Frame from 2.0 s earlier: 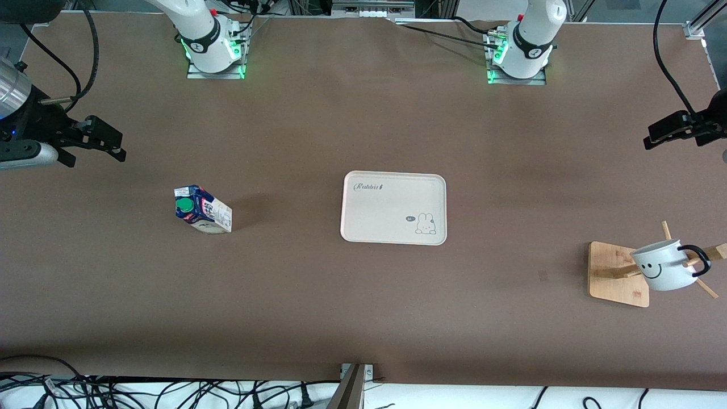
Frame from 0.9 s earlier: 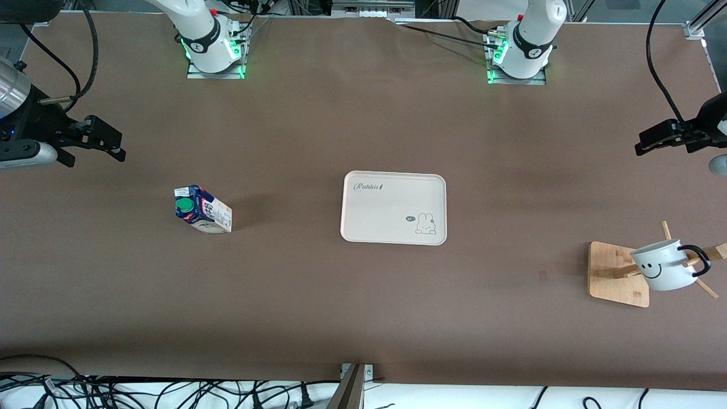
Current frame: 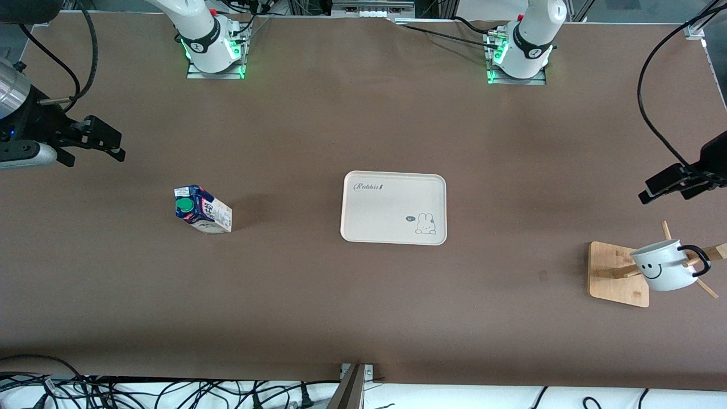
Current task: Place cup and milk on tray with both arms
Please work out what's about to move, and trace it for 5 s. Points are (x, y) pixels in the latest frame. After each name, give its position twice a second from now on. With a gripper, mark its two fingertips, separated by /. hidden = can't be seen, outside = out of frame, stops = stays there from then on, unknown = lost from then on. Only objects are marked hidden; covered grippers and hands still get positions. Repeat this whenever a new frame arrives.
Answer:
blue and white milk carton: (203, 210) (203, 210) (203, 210) (203, 210) (204, 210) (217, 211) (287, 200) (336, 194) (349, 194) (362, 194) (362, 194)
robot's left gripper: (642, 199)/(680, 195) (625, 201)/(663, 198) (633, 212)/(668, 207) (633, 217)/(667, 211) (622, 226)/(655, 220) (607, 234)/(640, 228) (615, 242)/(650, 237) (614, 247)/(648, 241) (621, 256)/(655, 249) (626, 260)/(661, 254) (635, 265)/(672, 259)
robot's right gripper: (75, 162)/(121, 157) (129, 194)/(168, 191) (153, 204)/(188, 201) (164, 205)/(199, 202) (175, 203)/(200, 201) (194, 202)/(208, 202) (277, 185)/(288, 184) (333, 181)/(344, 181) (358, 185)/(369, 186) (352, 187)/(373, 188) (323, 184)/(359, 189)

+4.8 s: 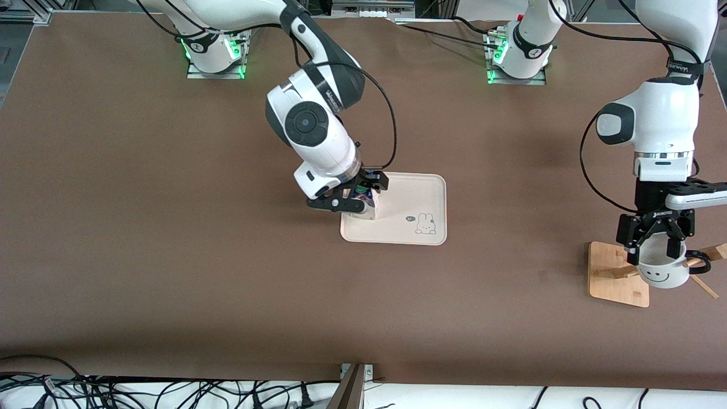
white smiley cup: (666, 262) (667, 263) (668, 265) (670, 266) (671, 268) (663, 272) (652, 269) (638, 255) (603, 232) (562, 207) (533, 195)
robot's left gripper: (634, 265)/(671, 259) (633, 266)/(670, 260) (633, 267)/(666, 259) (639, 268)/(666, 260) (642, 267)/(646, 266) (635, 268)/(638, 267) (623, 265)/(626, 265) (614, 255)/(616, 254) (577, 221)/(580, 221) (552, 192)/(555, 192) (507, 175)/(510, 175)
robot's right gripper: (343, 186)/(376, 189) (237, 177)/(278, 182) (107, 153)/(150, 153) (82, 141)/(125, 141) (102, 150)/(146, 148) (95, 147)/(139, 145) (93, 146)/(137, 145) (73, 145)/(118, 145) (66, 143)/(113, 143) (65, 139)/(112, 139) (76, 140)/(124, 137)

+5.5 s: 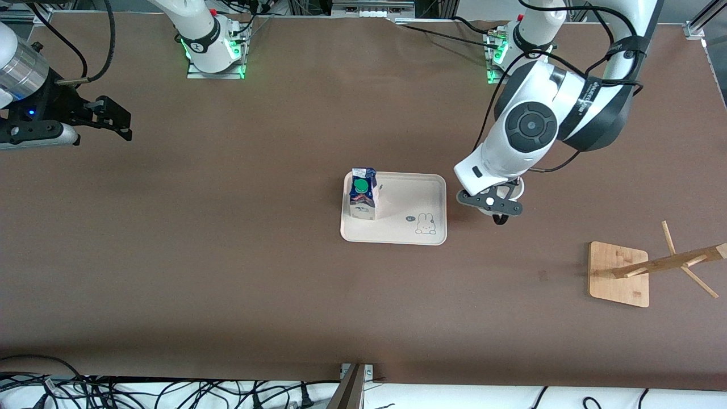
white smiley cup: (504, 192) (477, 188) (456, 192) (440, 201) (434, 202) (429, 204) stops
robot's left gripper: (479, 181)/(482, 182) (454, 177)/(457, 178) (437, 180)/(440, 181) (421, 192)/(424, 193) (416, 195)/(418, 196) (412, 193)/(414, 194) (410, 196)/(412, 196) (403, 198)/(417, 200) (395, 198)/(427, 200) (425, 190)/(462, 190) (522, 178)/(566, 180)

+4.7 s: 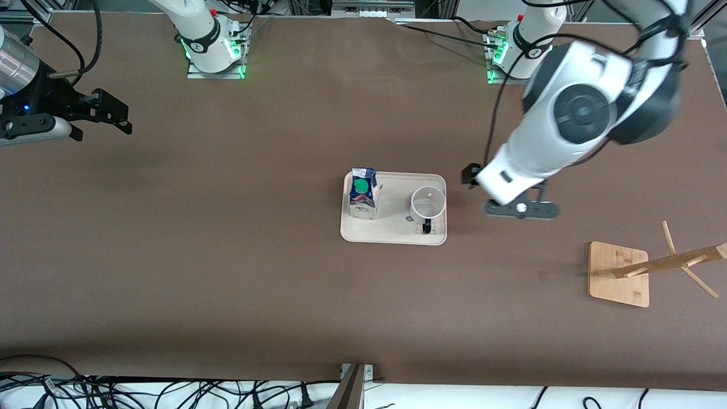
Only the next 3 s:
robot's left gripper: (470, 185)/(511, 187) (563, 169)/(610, 169) (639, 175)/(681, 176) (647, 171)/(692, 172) (651, 168)/(697, 169) (632, 154)/(678, 156) (633, 150)/(679, 151)

